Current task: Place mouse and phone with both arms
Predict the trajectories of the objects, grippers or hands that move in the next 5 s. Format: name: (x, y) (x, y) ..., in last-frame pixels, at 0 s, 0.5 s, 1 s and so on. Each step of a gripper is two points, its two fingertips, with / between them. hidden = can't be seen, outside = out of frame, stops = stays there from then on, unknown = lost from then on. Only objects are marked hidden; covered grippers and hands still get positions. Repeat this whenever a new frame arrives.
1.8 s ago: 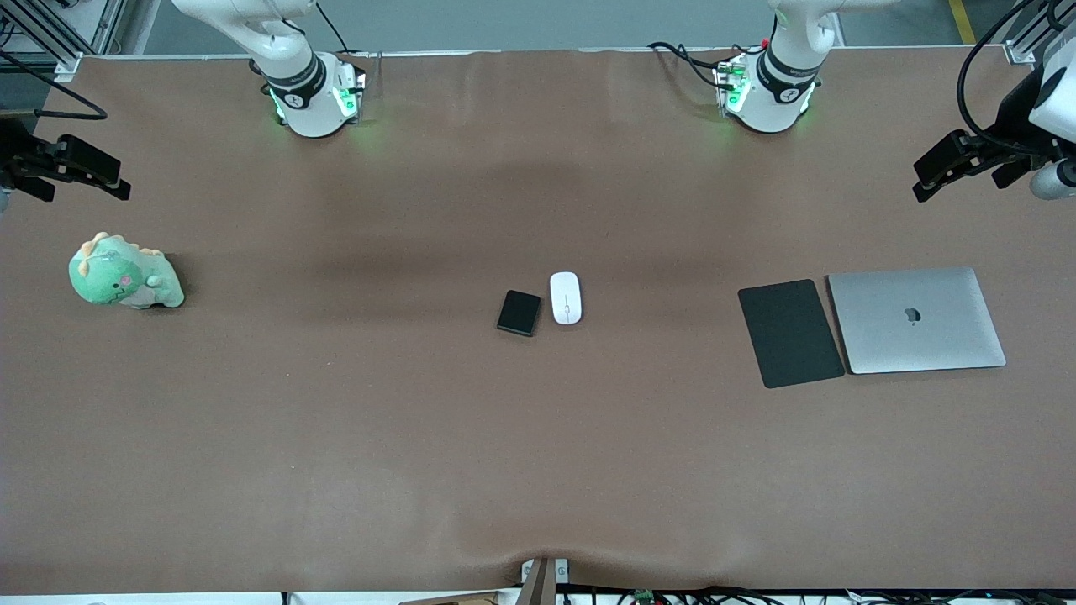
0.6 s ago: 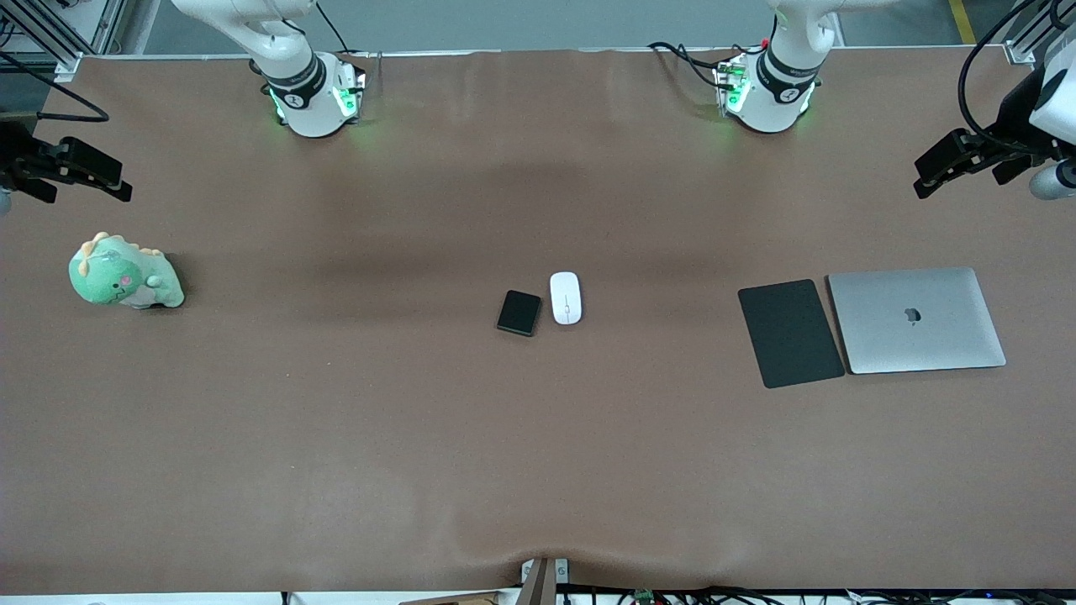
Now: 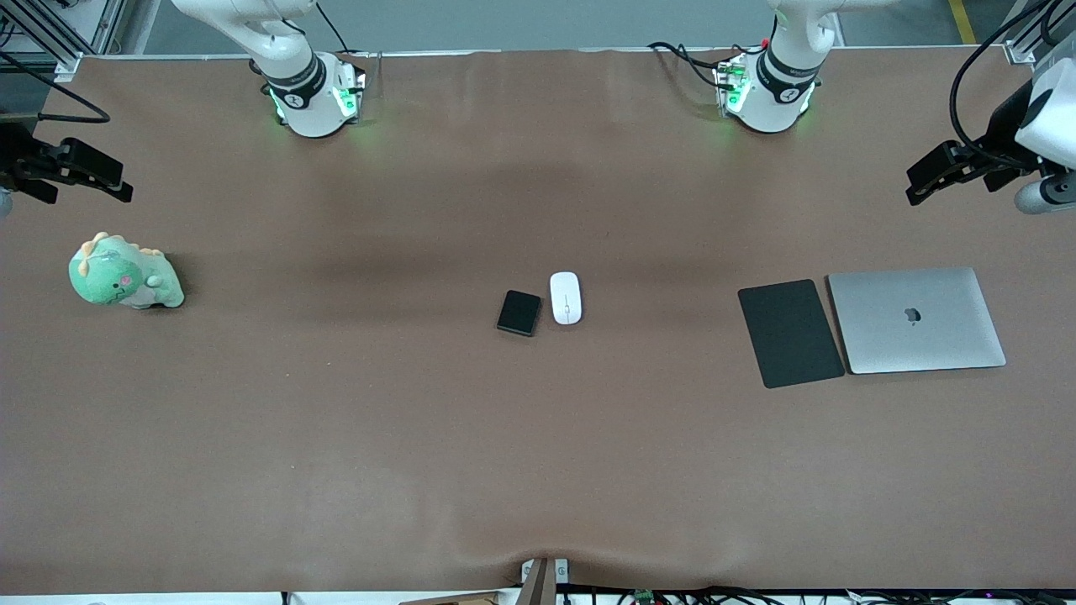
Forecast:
robot's left gripper: (913, 199)/(984, 186) (898, 224)/(966, 212) (879, 249)/(944, 238) (850, 279)/(910, 270) (757, 307)/(809, 299) (655, 322)/(701, 312) (585, 329)/(630, 325) (558, 325)/(602, 321) (544, 315)/(587, 311) stops
robot's right gripper: (60, 197)/(129, 196) (111, 197)/(179, 198) (137, 201)/(204, 203) (165, 208)/(231, 212) (186, 215)/(250, 221) (197, 215)/(260, 223) (203, 217)/(265, 224) (199, 217)/(261, 226) (201, 217)/(263, 226) (222, 226)/(281, 235) (271, 256)/(327, 263)

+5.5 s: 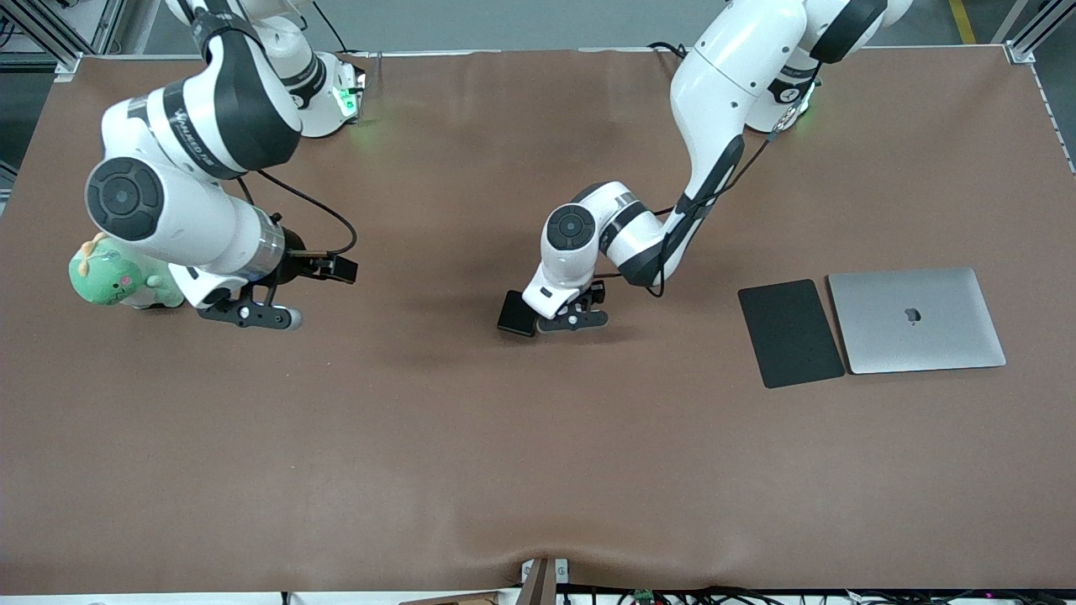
robot's left gripper: (546, 309)/(583, 305) (560, 308)/(587, 306) (602, 318)/(632, 314) (660, 335)/(692, 331) (730, 335)/(764, 332) (761, 338)/(794, 335) (790, 345)/(823, 341) (790, 347)/(819, 344) (782, 349)/(810, 346) (779, 349)/(807, 346) (774, 354)/(818, 349)
robot's right gripper: (298, 270)/(351, 277) (348, 278)/(399, 288) (374, 298)/(422, 308) (436, 310)/(481, 319) (473, 319)/(517, 325) (490, 319)/(533, 326) (488, 322)/(530, 329) stops

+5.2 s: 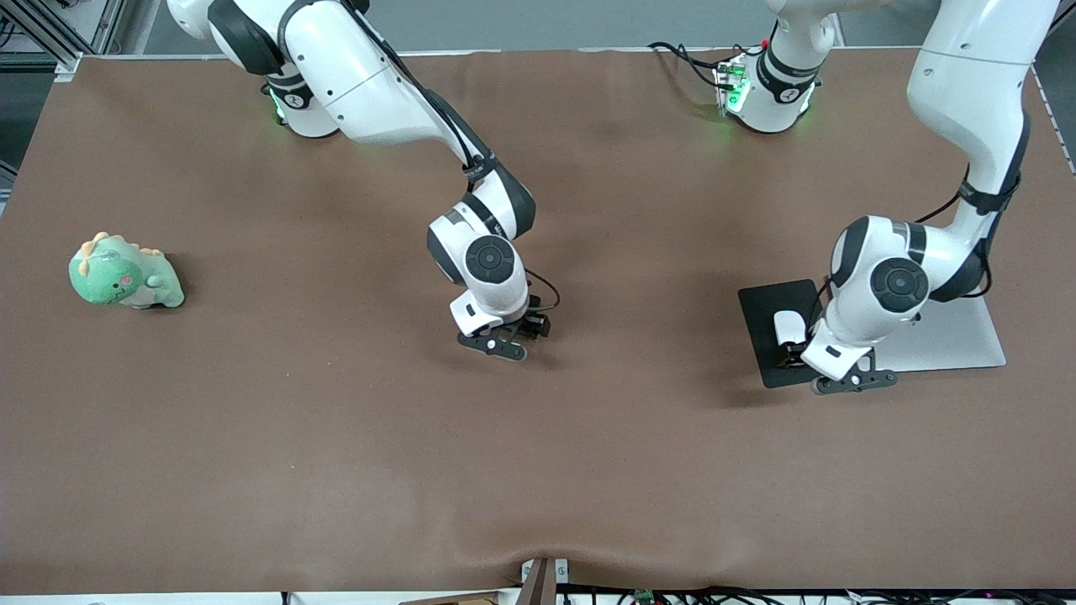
small black phone: (519, 313) (519, 313) (491, 328) (407, 330) (309, 327) (255, 321) (232, 316) (210, 310) stops
robot's left gripper: (786, 365)/(832, 359) (816, 367)/(868, 358) (845, 356)/(902, 341) (870, 319)/(932, 302) (885, 296)/(950, 278) (883, 278)/(950, 262) (882, 278)/(950, 262) (882, 277)/(951, 262) (883, 265)/(955, 256) (884, 233)/(956, 224) (883, 227)/(953, 219)
robot's right gripper: (494, 323)/(534, 334) (499, 323)/(532, 333) (465, 336)/(499, 350) (375, 349)/(411, 359) (290, 346)/(329, 351) (204, 337)/(242, 336) (191, 333)/(227, 331) (189, 326)/(223, 326) (186, 322)/(219, 322) (186, 319)/(219, 320) (178, 328)/(219, 328)

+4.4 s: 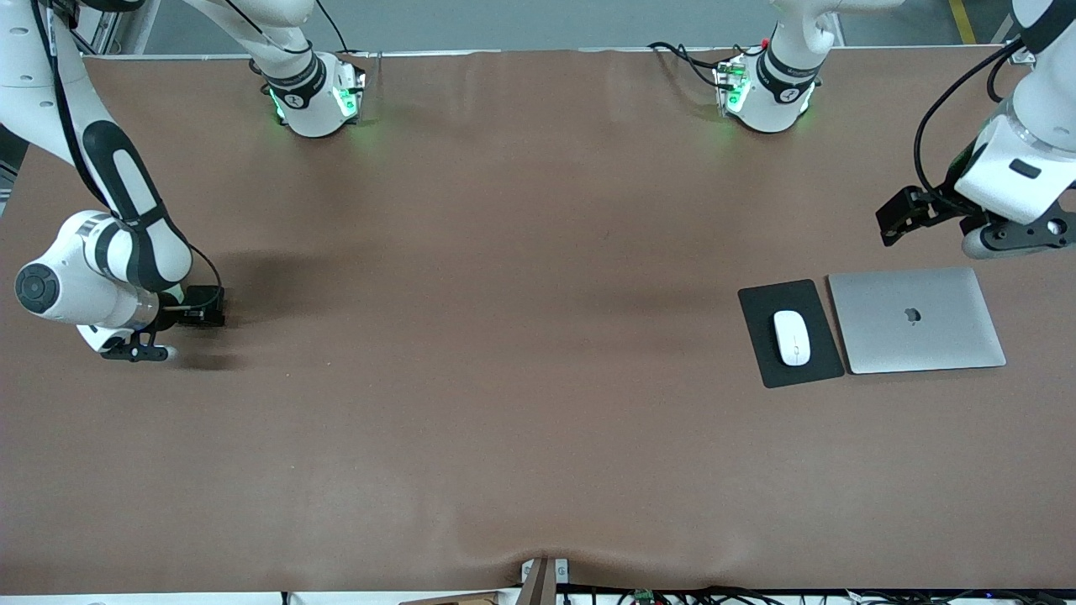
robot's left gripper: (887, 240)/(960, 231) (883, 227)/(954, 219) (882, 226)/(950, 218) (880, 217)/(948, 210) (883, 210)/(952, 204) (916, 183)/(982, 184) (879, 205)/(948, 200) (883, 205)/(953, 196) (873, 196)/(943, 185) (870, 190)/(942, 182) (893, 181)/(967, 177)
robot's right gripper: (186, 319)/(219, 320) (180, 322)/(220, 323) (166, 350)/(212, 347) (135, 330)/(190, 326) (76, 243)/(138, 239) (61, 187)/(125, 190) (57, 189)/(122, 192) (66, 194)/(133, 194) stops

